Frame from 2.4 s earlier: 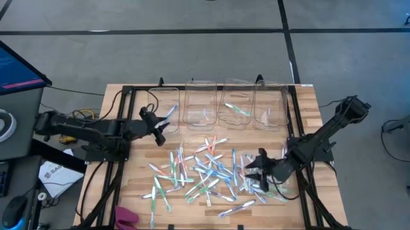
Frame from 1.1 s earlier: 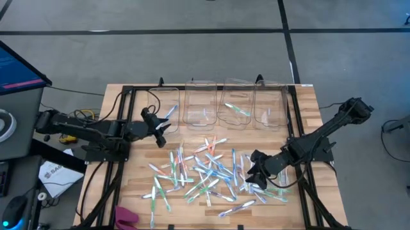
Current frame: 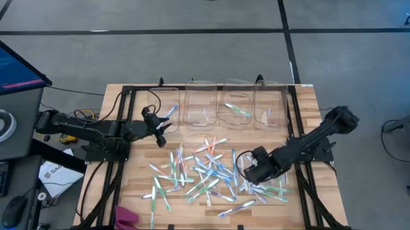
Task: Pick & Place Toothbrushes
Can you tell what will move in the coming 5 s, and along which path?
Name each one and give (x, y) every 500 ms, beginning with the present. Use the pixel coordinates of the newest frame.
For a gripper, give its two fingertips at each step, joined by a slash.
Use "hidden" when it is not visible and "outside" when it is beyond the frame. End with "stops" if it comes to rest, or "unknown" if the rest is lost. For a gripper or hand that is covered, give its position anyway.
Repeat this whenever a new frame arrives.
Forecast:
purple and white toothbrush: (250, 174) (250, 174) (250, 174) (250, 174) (250, 174) (249, 174) (248, 174) (248, 173) (253, 170) (271, 162) (285, 146)
robot's right gripper: (254, 171)/(263, 167) (248, 174)/(257, 169) (252, 172)/(260, 167) (248, 170)/(257, 166) (247, 170)/(254, 166) (250, 170)/(250, 170) (250, 170)/(250, 170) (252, 169)/(252, 169) (266, 157)/(266, 157) (275, 152)/(275, 152) (281, 136)/(281, 136)

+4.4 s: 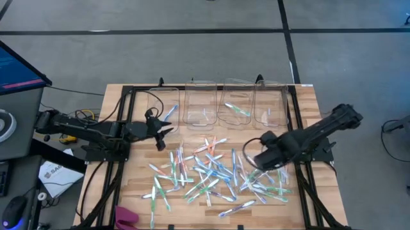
purple and white toothbrush: (266, 165) (285, 149) (284, 132) (290, 115) (287, 109) (280, 109) (273, 111) (267, 112) stops
robot's left gripper: (172, 124)/(173, 128) (172, 125)/(174, 129) (177, 135)/(177, 139) (177, 135)/(177, 140) (178, 134)/(178, 139) (178, 134)/(178, 139) (178, 134)/(178, 139) (177, 135)/(177, 140) (177, 135)/(177, 140) (177, 146)/(176, 151) (182, 148)/(180, 156)
robot's right gripper: (272, 153)/(272, 153) (282, 142)/(282, 142) (281, 124)/(281, 124) (293, 110)/(293, 110) (286, 105)/(286, 105) (279, 101)/(279, 101) (273, 105)/(273, 105) (270, 105)/(278, 103) (271, 116)/(279, 114) (271, 140)/(278, 136) (239, 152)/(241, 141)

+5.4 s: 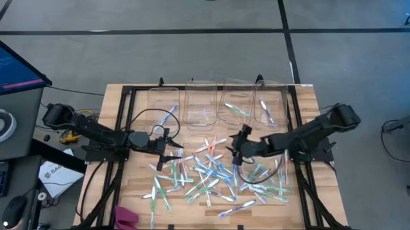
orange and white toothbrush: (211, 145) (211, 145) (210, 145) (209, 145) (210, 149) (205, 157) (200, 159) (196, 158) (193, 157) (193, 155) (193, 153)
robot's left gripper: (184, 149)/(182, 158) (184, 149)/(182, 158) (184, 149)/(182, 158) (184, 149)/(182, 158) (184, 149)/(182, 158) (184, 149)/(182, 158) (189, 146)/(186, 160) (194, 147)/(191, 162) (196, 148)/(193, 164) stops
robot's right gripper: (225, 147)/(228, 137) (215, 150)/(216, 141) (217, 144)/(219, 136) (217, 145)/(218, 145) (218, 151)/(218, 151) (215, 152)/(215, 152) (209, 161)/(209, 161) (206, 157)/(206, 157) (206, 157)/(206, 157) (206, 155)/(206, 155) (205, 154)/(205, 154)

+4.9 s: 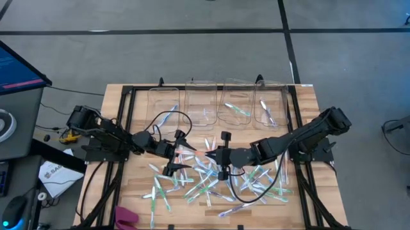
orange and white toothbrush: (193, 153) (193, 153) (193, 152) (195, 151) (197, 152) (197, 130) (200, 110) stops
robot's left gripper: (197, 152)/(192, 167) (197, 149)/(195, 159) (197, 151)/(196, 153) (198, 150)/(197, 152) (199, 151)/(198, 153) (196, 133)/(196, 135) (203, 109)/(203, 111) (204, 99)/(205, 101) (202, 100)/(203, 101) (201, 99)/(202, 101) (199, 97)/(200, 100)
robot's right gripper: (205, 154)/(205, 153) (205, 155)/(205, 155) (205, 156)/(205, 154) (208, 153)/(210, 145) (218, 163)/(219, 153) (233, 162)/(236, 152) (234, 165)/(237, 156) stops

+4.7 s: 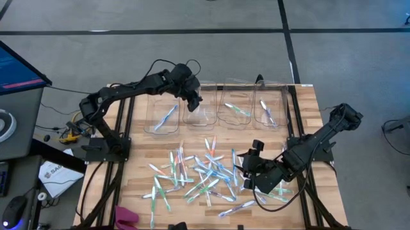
robot's left gripper: (201, 99)/(202, 101) (198, 97)/(200, 101) (198, 97)/(201, 104) (202, 105)/(205, 113) (192, 123)/(193, 132) (180, 141)/(179, 151) (177, 147)/(175, 156) (180, 147)/(178, 157) stops
robot's right gripper: (235, 165)/(237, 156) (235, 165)/(237, 156) (235, 165)/(237, 156) (235, 165)/(237, 156) (237, 172)/(238, 164) (244, 178)/(245, 170) (252, 174)/(254, 167) (248, 171)/(251, 167) (244, 176)/(247, 171) (244, 173)/(247, 169) (247, 177)/(251, 173)

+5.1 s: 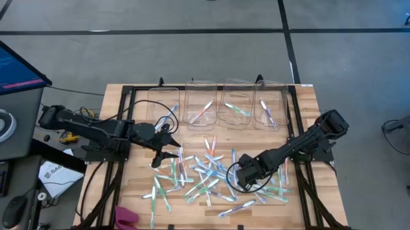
robot's right gripper: (247, 177)/(251, 173) (247, 177)/(251, 173) (247, 177)/(251, 174) (245, 178)/(249, 174) (245, 179)/(248, 176) (246, 178)/(247, 177) (247, 178)/(247, 177) (248, 178)/(248, 177) (250, 174)/(250, 174) (255, 174)/(255, 173) (250, 167)/(250, 166)

